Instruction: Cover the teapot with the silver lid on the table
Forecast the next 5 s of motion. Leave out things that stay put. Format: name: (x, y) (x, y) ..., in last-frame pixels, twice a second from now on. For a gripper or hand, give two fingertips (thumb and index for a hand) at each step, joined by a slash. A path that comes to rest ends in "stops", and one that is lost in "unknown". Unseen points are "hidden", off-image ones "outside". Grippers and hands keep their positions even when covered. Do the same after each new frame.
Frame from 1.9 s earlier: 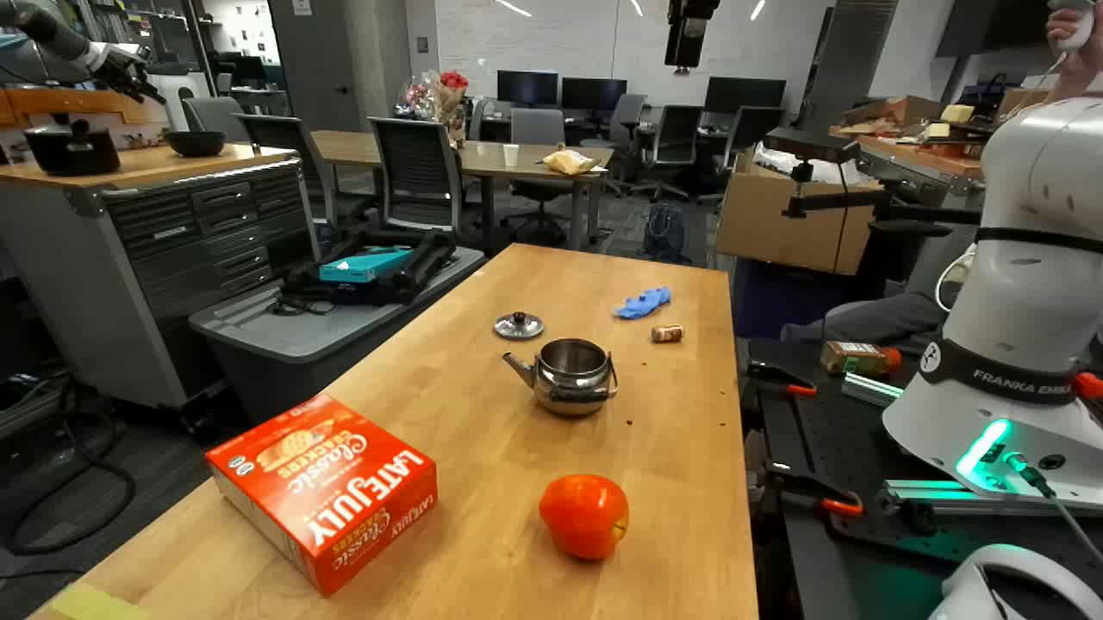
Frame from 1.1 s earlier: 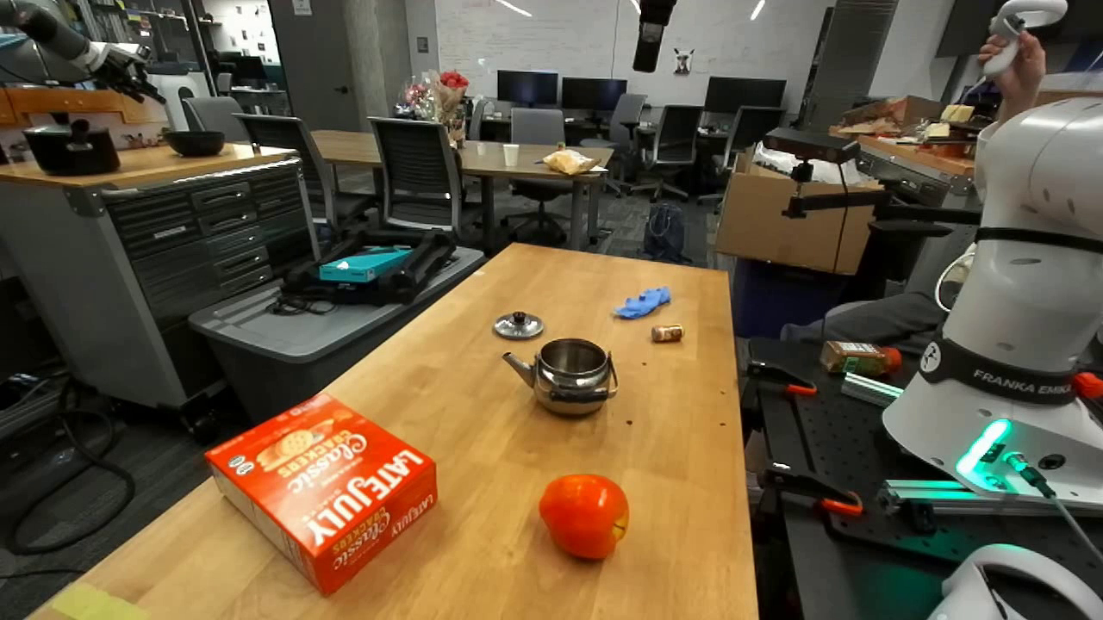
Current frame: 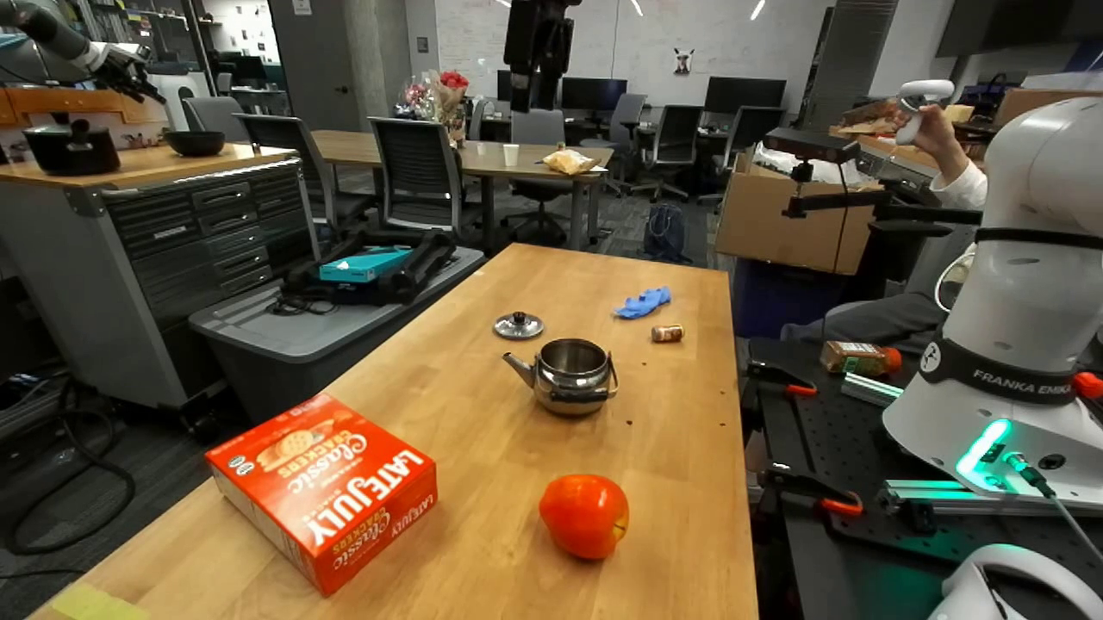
human hand: (932, 107)/(900, 117) (928, 133)/(896, 141) (932, 164)/(903, 171) (935, 188)/(908, 195) (934, 209)/(907, 213) (929, 224)/(905, 229) (928, 233)/(904, 241) (929, 240)/(906, 250) (933, 246)/(911, 256) stops
gripper: (545, 108)/(521, 112) (519, 135)/(491, 142) (514, 165)/(485, 174) (522, 203)/(494, 214) (520, 226)/(492, 236) (520, 244)/(492, 256) (518, 260)/(491, 274) (517, 272)/(491, 287) (524, 285)/(498, 301) (534, 290)/(508, 307) (538, 293)/(513, 312)

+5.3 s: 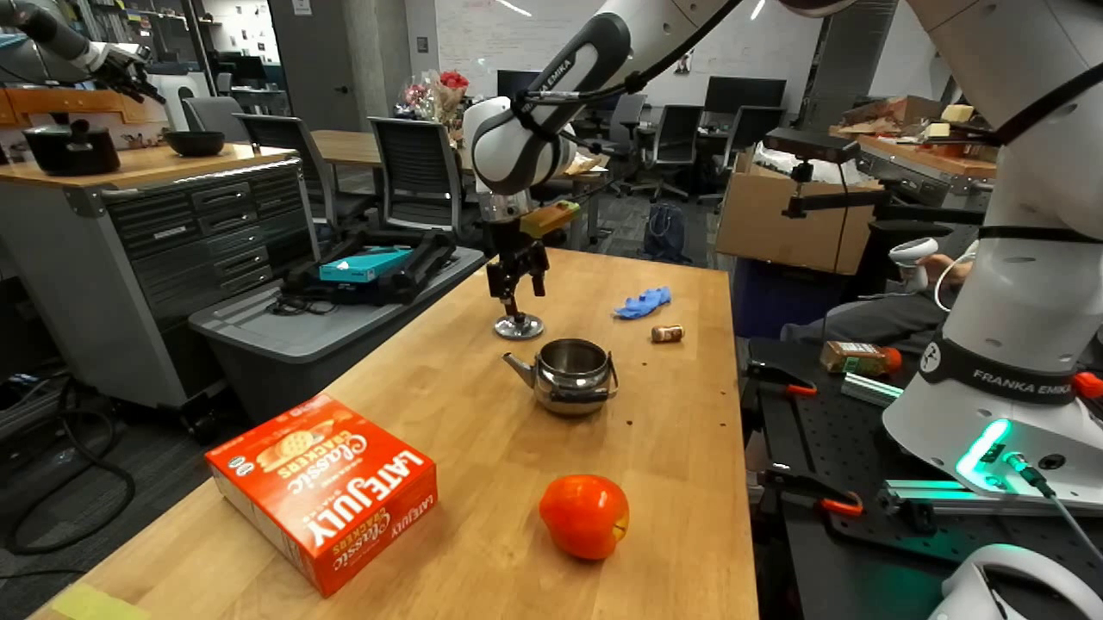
silver lid with black knob: (519, 325) (519, 325) (519, 325) (519, 325) (517, 324) (516, 322) (508, 312) (500, 281) (503, 261) (509, 256) (513, 254)
human hand: (931, 257)/(908, 267) (927, 260)/(905, 271) (925, 262)/(903, 273) (924, 264)/(903, 275) (926, 252)/(905, 262) (928, 240)/(907, 249) (932, 225)/(911, 232) (939, 198)/(913, 205) (947, 184)/(921, 191) (959, 169)/(933, 176) (978, 151)/(954, 161)
gripper: (540, 296)/(515, 315) (543, 300)/(519, 320) (541, 302)/(516, 321) (536, 299)/(512, 320) (532, 311)/(517, 323) (528, 313)/(520, 320) (518, 304)/(510, 309) (510, 273)/(501, 277) (514, 250)/(504, 254) (520, 248)/(511, 252) (526, 245)/(516, 248)

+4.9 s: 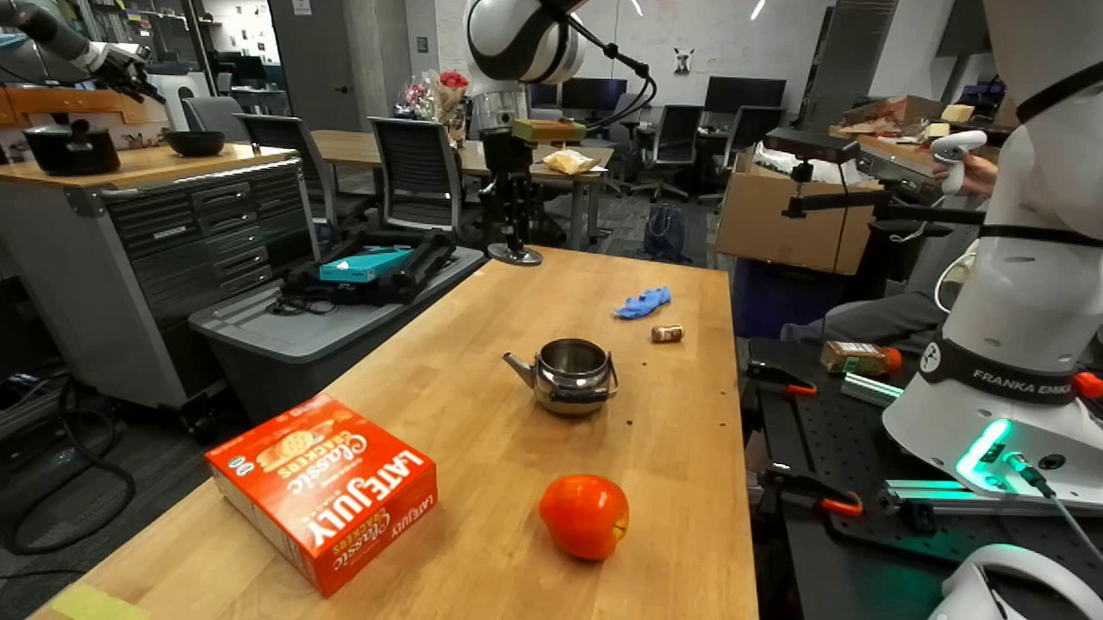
silver lid with black knob: (514, 253) (512, 256) (526, 260) (541, 264) (548, 279) (555, 294) (570, 306) (574, 316) (572, 325) (569, 335) (563, 345)
human hand: (969, 157)/(943, 165) (1006, 136)/(985, 151) outside outside outside outside outside outside outside outside outside
gripper: (526, 244)/(516, 247) (525, 247)/(515, 251) (531, 245)/(523, 250) (552, 245)/(547, 251) (554, 268)/(552, 277) (557, 280)/(558, 289) (574, 288)/(580, 297) (576, 301)/(584, 310) (572, 309)/(581, 319) (570, 317)/(578, 327) (562, 327)/(570, 337)

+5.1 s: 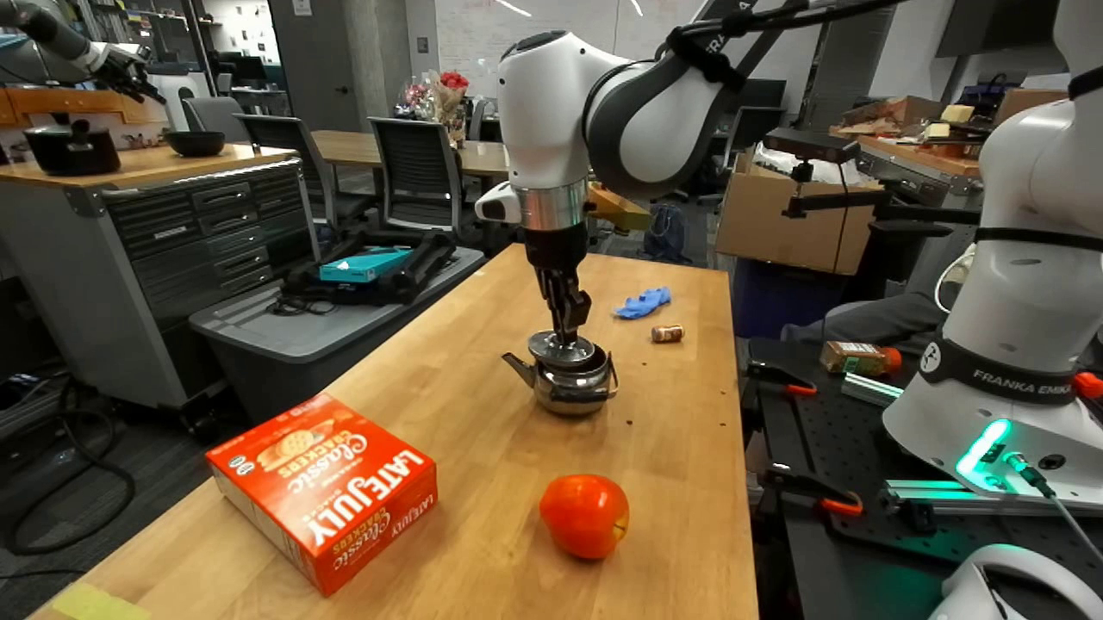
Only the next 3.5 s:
human hand: outside outside outside outside outside outside (1055, 57)/(1043, 84) (1045, 81)/(1009, 92)
gripper: (561, 330)/(568, 340) (558, 334)/(566, 344) (564, 333)/(572, 343) (576, 336)/(585, 346) (576, 330)/(591, 348) (565, 297)/(592, 330) (564, 262)/(575, 290) (566, 242)/(563, 262)

